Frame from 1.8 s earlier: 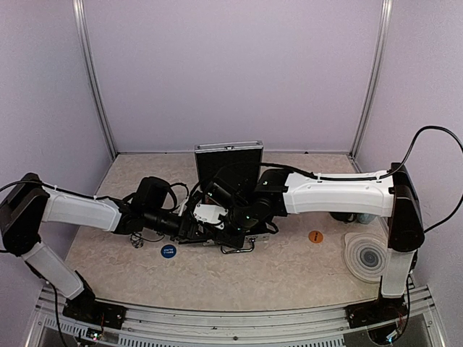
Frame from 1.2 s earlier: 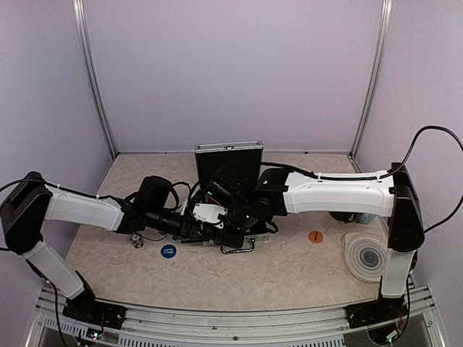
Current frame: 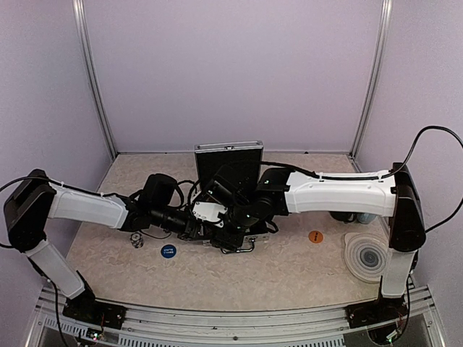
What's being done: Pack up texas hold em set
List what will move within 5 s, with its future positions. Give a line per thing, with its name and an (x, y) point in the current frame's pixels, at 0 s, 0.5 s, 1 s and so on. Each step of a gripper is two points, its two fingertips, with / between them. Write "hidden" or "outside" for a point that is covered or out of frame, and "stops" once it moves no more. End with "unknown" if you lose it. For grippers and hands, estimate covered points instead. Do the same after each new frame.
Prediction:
red poker chip stack: hidden (217, 213) (210, 215) hidden hidden hidden hidden hidden hidden hidden (211, 203)
robot's left gripper: (219, 236)/(219, 236) (216, 210)/(216, 210) (211, 214)/(211, 214) (212, 226)/(212, 226) (212, 225)/(212, 225) (214, 225)/(214, 226) (213, 232)/(213, 232) (212, 231)/(212, 231) (207, 226)/(211, 240) (203, 205)/(211, 225) (180, 182)/(198, 199)
robot's right gripper: (214, 246)/(221, 224) (237, 208)/(255, 183) (247, 219)/(265, 195) (248, 216)/(266, 191) (248, 216)/(266, 191) (248, 216)/(266, 191) (248, 216)/(266, 191) (248, 216)/(266, 191) (248, 216)/(266, 192) (247, 217)/(266, 192) (236, 227)/(245, 211)

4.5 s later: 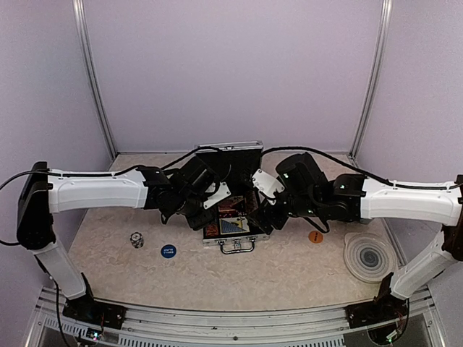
robot's left gripper: (202, 200)/(212, 220) (163, 173)/(188, 188) (126, 168)/(154, 171) (122, 172)/(151, 173) (123, 177)/(151, 178) (115, 178)/(144, 176) (115, 190)/(144, 186) (117, 206)/(146, 200) (121, 223)/(150, 219) (125, 236)/(153, 232) (131, 242)/(155, 239)
robot's right gripper: (247, 218)/(265, 193) (231, 227)/(235, 220) (207, 236)/(208, 234) (208, 237)/(209, 235) (208, 231)/(210, 228) (218, 209)/(234, 190) (231, 216)/(250, 194) (233, 218)/(252, 196) (234, 220)/(253, 198) stops

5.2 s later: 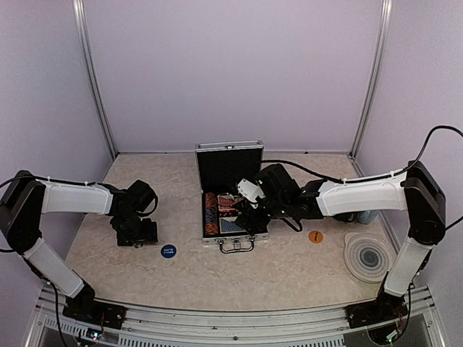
blue-and-white poker chip: (137, 242) (140, 242) (142, 242) (144, 242) (148, 244) stops
robot's left gripper: (132, 244)/(154, 241) (136, 244)/(152, 241) (139, 243)/(149, 241) (141, 244)/(152, 242) (148, 231)/(159, 230) (156, 222)/(167, 223) (173, 224)/(183, 228) (188, 225)/(198, 232) (192, 229)/(201, 237) (194, 232)/(203, 239) (192, 233)/(201, 241)
robot's right gripper: (236, 223)/(254, 200) (236, 223)/(254, 200) (236, 223)/(255, 201) (237, 221)/(256, 199) (238, 222)/(256, 199) (230, 224)/(249, 204) (222, 203)/(236, 198) (216, 202)/(222, 211) (207, 211)/(213, 223) (194, 218)/(199, 229) (191, 224)/(193, 228)

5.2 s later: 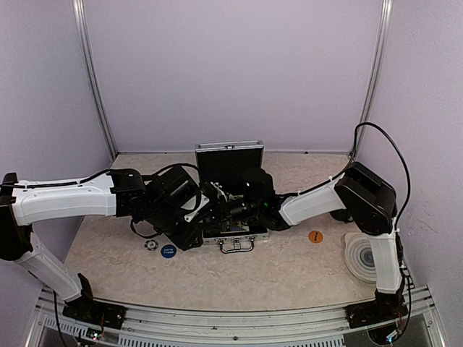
robot's left gripper: (191, 235)/(200, 243) (191, 233)/(204, 244) (191, 228)/(208, 242) (184, 231)/(203, 247) (183, 253)/(192, 259) (187, 260)/(187, 260) (189, 266)/(189, 266) (189, 267)/(189, 267) (189, 266)/(189, 266) (188, 265)/(188, 266) (182, 244)/(190, 247)
robot's right gripper: (191, 225)/(191, 226) (192, 227)/(192, 227) (201, 228)/(201, 228) (218, 223)/(222, 223) (223, 235)/(226, 234) (208, 245)/(212, 244) (210, 251)/(214, 249) (208, 252)/(212, 250) (204, 255)/(208, 253) (202, 257)/(205, 255) (203, 246)/(209, 243)

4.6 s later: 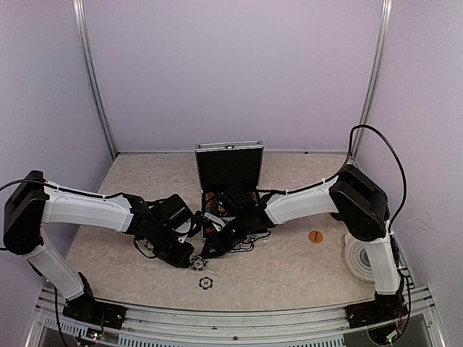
robot's left gripper: (188, 265)/(188, 265) (183, 241)/(191, 245) (192, 266)/(193, 266) (190, 273)/(190, 273) (190, 273)/(190, 273) (190, 275)/(190, 275) (193, 273)/(193, 273) (192, 273)/(192, 273) (192, 272)/(192, 272) (190, 272)/(190, 272) (174, 243)/(197, 252)
robot's right gripper: (202, 257)/(205, 255) (204, 242)/(210, 239) (229, 235)/(235, 231) (232, 231)/(238, 227) (214, 247)/(217, 244) (209, 251)/(211, 249) (209, 253)/(210, 252) (206, 257)/(207, 256) (205, 258)/(206, 257) (204, 259)/(206, 257) (211, 254)/(218, 247)

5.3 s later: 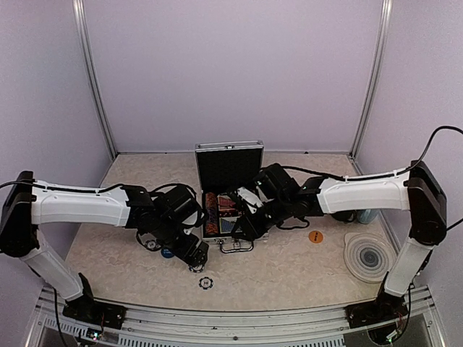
robot's left gripper: (181, 247)/(205, 262) (188, 255)/(209, 270) (190, 258)/(205, 269) (193, 260)/(202, 267) (191, 251)/(211, 266) (190, 221)/(212, 243) (179, 201)/(211, 208) (133, 192)/(164, 183) (110, 198)/(140, 186) (105, 196)/(135, 185) (105, 197)/(134, 187)
robot's right gripper: (232, 235)/(240, 229) (241, 229)/(250, 223) (241, 229)/(250, 222) (241, 229)/(250, 222) (241, 229)/(250, 222) (241, 228)/(249, 222) (244, 226)/(252, 219) (207, 241)/(221, 228) (176, 256)/(196, 238) (179, 262)/(201, 245) (184, 268)/(205, 250)

